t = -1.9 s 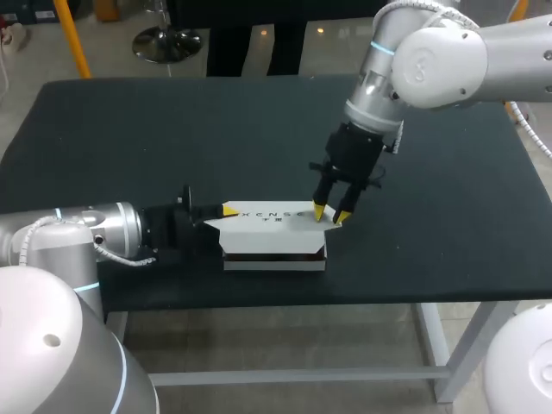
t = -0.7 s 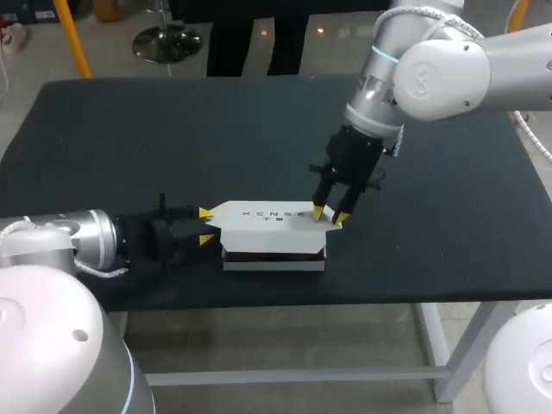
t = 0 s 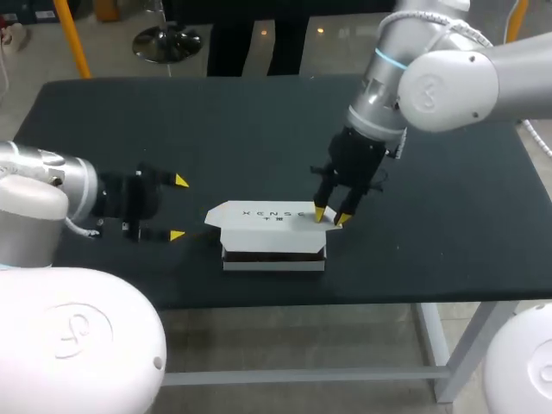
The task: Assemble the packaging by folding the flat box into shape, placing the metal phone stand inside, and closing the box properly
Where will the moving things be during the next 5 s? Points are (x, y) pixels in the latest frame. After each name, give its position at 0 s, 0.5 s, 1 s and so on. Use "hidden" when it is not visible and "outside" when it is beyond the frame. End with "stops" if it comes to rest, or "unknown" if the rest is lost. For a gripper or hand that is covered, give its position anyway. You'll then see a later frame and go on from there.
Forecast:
robot's left gripper: (178, 208) (190, 196) (195, 188) (208, 175) (216, 186) (215, 190) (217, 201) (219, 211) (219, 220) (221, 227) (222, 231)
robot's right gripper: (331, 218) (332, 220) (331, 220) (333, 222) (334, 222) (334, 223) (335, 226) (334, 228) (333, 228) (333, 230) (331, 233)

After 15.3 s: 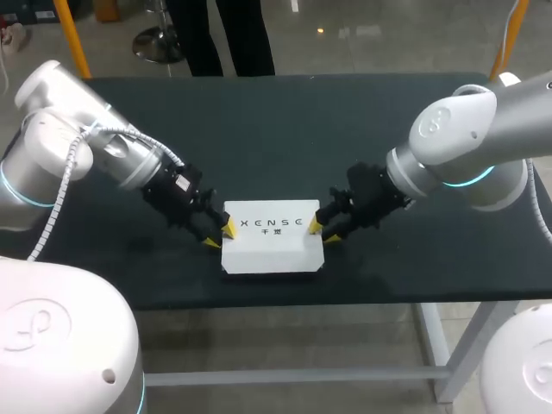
robot's left gripper: (223, 236) (223, 235) (223, 232) (222, 231) (222, 229) (222, 226) (222, 222) (223, 218) (223, 217) (222, 212) (221, 209)
robot's right gripper: (322, 234) (324, 229) (322, 225) (321, 223) (321, 220) (320, 218) (320, 215) (321, 213) (320, 212) (319, 209) (319, 205)

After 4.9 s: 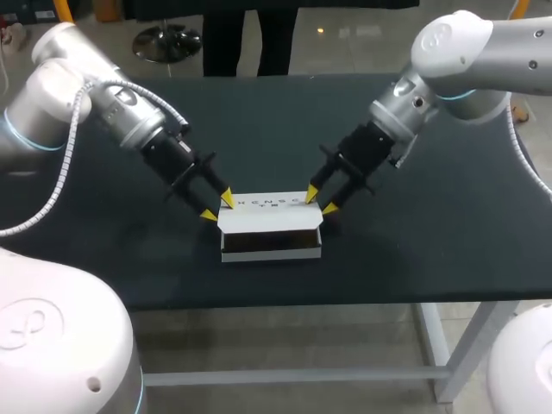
robot's left gripper: (221, 209) (222, 207) (221, 203) (220, 200) (220, 198) (220, 198) (220, 197) (221, 194) (221, 193) (220, 195) (220, 203)
robot's right gripper: (319, 206) (319, 203) (317, 201) (316, 198) (315, 196) (315, 195) (313, 193) (311, 191) (310, 191) (309, 193) (308, 201)

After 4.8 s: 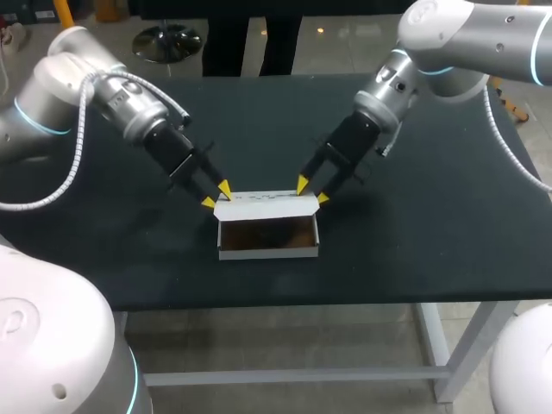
robot's left gripper: (221, 201) (219, 207) (214, 204) (207, 194) (209, 184) (222, 172) (226, 176) (230, 188) (231, 194) (230, 195) (235, 203)

